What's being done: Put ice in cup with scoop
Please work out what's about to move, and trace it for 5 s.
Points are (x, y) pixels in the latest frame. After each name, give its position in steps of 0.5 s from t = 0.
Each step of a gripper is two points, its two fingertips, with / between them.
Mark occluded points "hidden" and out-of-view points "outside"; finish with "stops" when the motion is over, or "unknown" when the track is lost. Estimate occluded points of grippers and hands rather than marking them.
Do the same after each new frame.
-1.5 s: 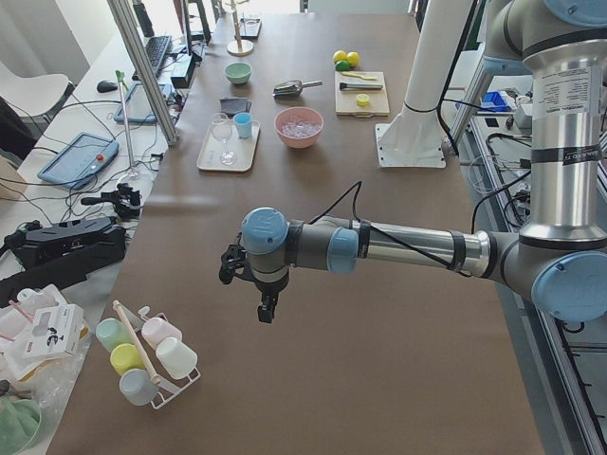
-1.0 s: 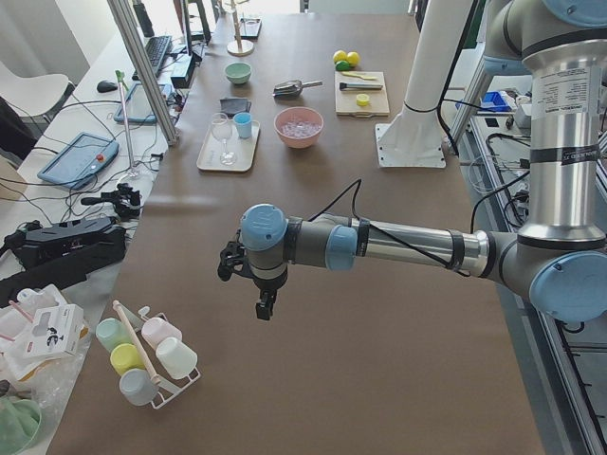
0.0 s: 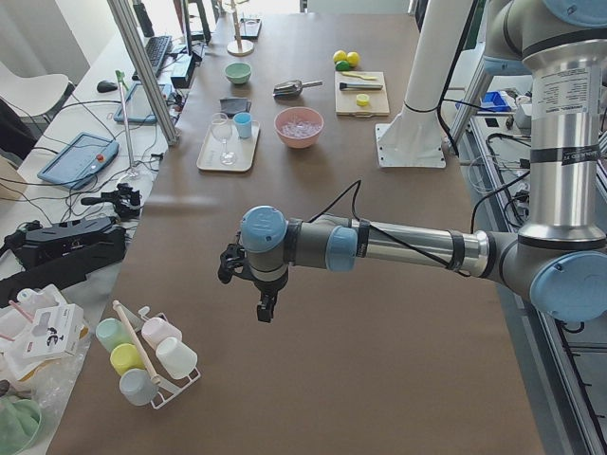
robot's left gripper: (269, 315)/(278, 283) (269, 316)/(278, 283) (267, 312)/(276, 279) (252, 266)/(266, 236) (251, 226)/(273, 206) (264, 198)/(289, 186) (272, 183)/(297, 178) (279, 174)/(303, 171) (283, 162)/(306, 162) stops
robot's right gripper: (305, 5)/outside (302, 5)/outside (303, 21)/(302, 13) (309, 41)/(308, 33) (312, 62)/(311, 53) (314, 74)/(313, 63) (315, 79)/(313, 68) (314, 84)/(312, 73) stops

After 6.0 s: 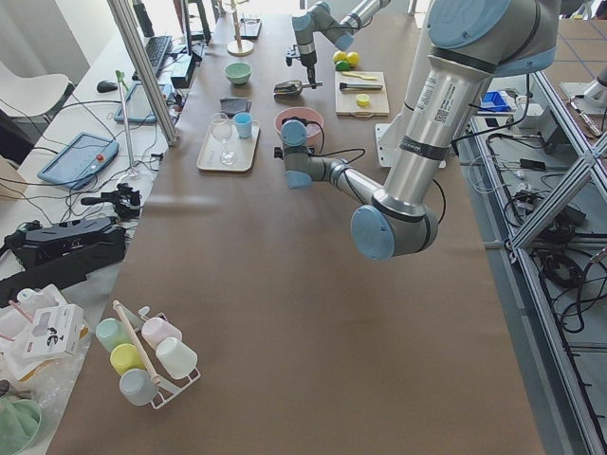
metal scoop: (293, 88) (287, 78) (284, 69) (282, 62) (281, 54) (285, 47) (293, 52) (304, 68) (314, 83) (312, 88) (314, 93)
robot's right gripper: (314, 86)/(314, 83) (314, 81)/(314, 78) (298, 59)/(297, 57) (294, 51)/(292, 49) (300, 41)/(297, 39) (305, 31)/(302, 30) (310, 33)/(307, 32) (325, 52)/(321, 51) (334, 59)/(331, 58) (333, 66)/(330, 64) (336, 74)/(333, 72)

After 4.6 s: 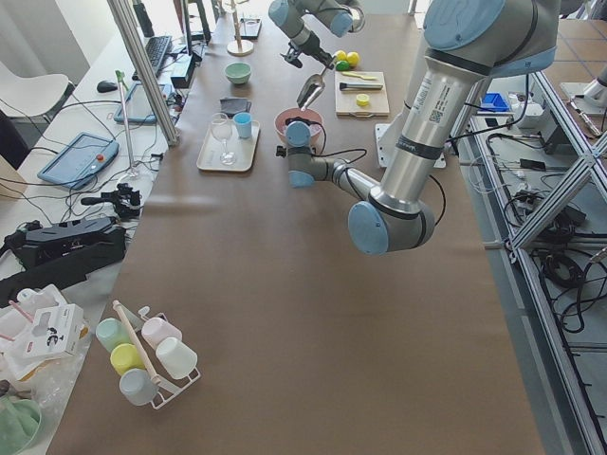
metal scoop: (312, 89) (314, 95) (316, 100) (316, 104) (314, 108) (312, 110) (310, 111) (309, 110) (308, 109) (310, 105) (312, 100)
robot's right gripper: (334, 68)/(331, 66) (336, 75)/(333, 73) (337, 78)/(334, 76) (336, 79)/(333, 77) (335, 84)/(331, 82) (331, 90)/(328, 89) (326, 94)/(323, 92) (324, 92)/(320, 91) (321, 95)/(317, 93) (321, 92)/(316, 91) (323, 88)/(319, 87)

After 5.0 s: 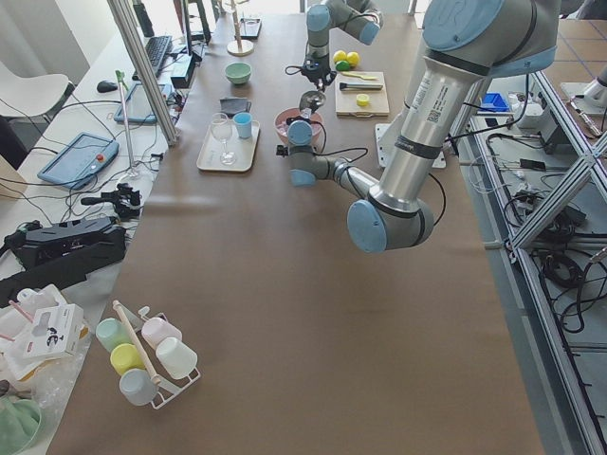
metal scoop: (312, 100) (310, 94) (307, 92) (303, 89) (295, 82) (289, 77) (289, 74) (286, 76) (282, 81) (277, 87) (274, 91)
robot's left gripper: (284, 155)/(305, 156) (283, 155)/(304, 156) (277, 160)/(300, 161) (263, 182)/(288, 181) (250, 224)/(276, 218) (242, 270)/(268, 254) (255, 302)/(275, 277) (265, 320)/(280, 291) (270, 328)/(283, 297) stops
robot's right gripper: (323, 88)/(319, 87) (325, 88)/(320, 87) (320, 89)/(315, 88) (318, 89)/(314, 88) (314, 82)/(311, 81) (314, 79)/(312, 77) (314, 77)/(314, 75) (313, 78)/(314, 76) (310, 81)/(310, 78) (307, 85)/(307, 83) (290, 91)/(291, 89)

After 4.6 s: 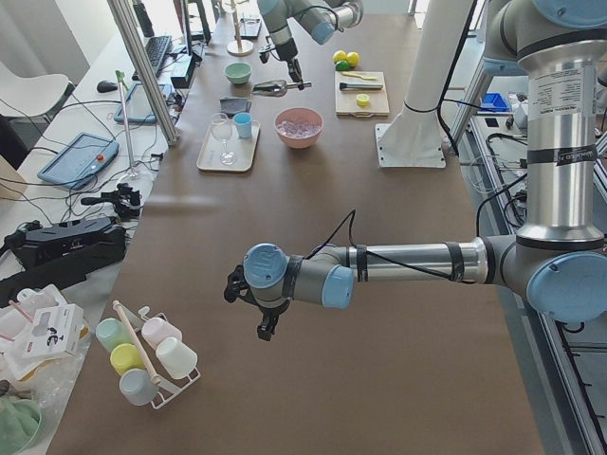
metal scoop: (276, 88) (273, 92) (270, 95) (267, 99) (266, 97) (265, 95) (265, 94) (266, 94) (268, 93) (282, 83) (291, 81)
robot's left gripper: (271, 331)/(283, 300) (272, 331)/(285, 300) (275, 336)/(286, 304) (280, 341)/(291, 308) stops
robot's right gripper: (303, 86)/(303, 84) (290, 92)/(290, 90) (291, 95)/(292, 93) (292, 92)/(294, 90) (287, 84)/(289, 83) (286, 83)/(288, 82) (287, 83)/(289, 82) (288, 83)/(290, 82) (292, 81)/(294, 80) (305, 74)/(306, 73) (316, 72)/(316, 71)

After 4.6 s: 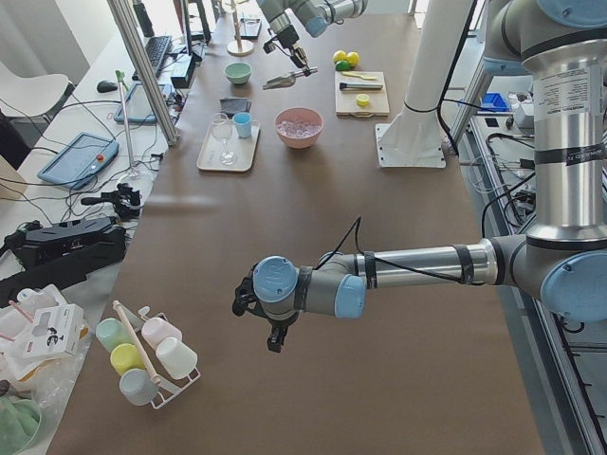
metal scoop: (285, 81) (292, 81) (299, 81) (304, 81) (300, 84) (297, 86) stops
robot's left gripper: (280, 342)/(290, 309) (280, 342)/(291, 310) (276, 337)/(287, 304) (275, 329)/(283, 295) (273, 335)/(282, 301) stops
robot's right gripper: (308, 73)/(309, 72) (319, 72)/(320, 70) (329, 74)/(329, 72) (327, 76)/(327, 74) (321, 80)/(321, 78) (318, 85)/(318, 83) (317, 86)/(318, 84) (318, 87)/(318, 85) (318, 88)/(319, 83) (318, 88)/(318, 79) (317, 84)/(317, 76)

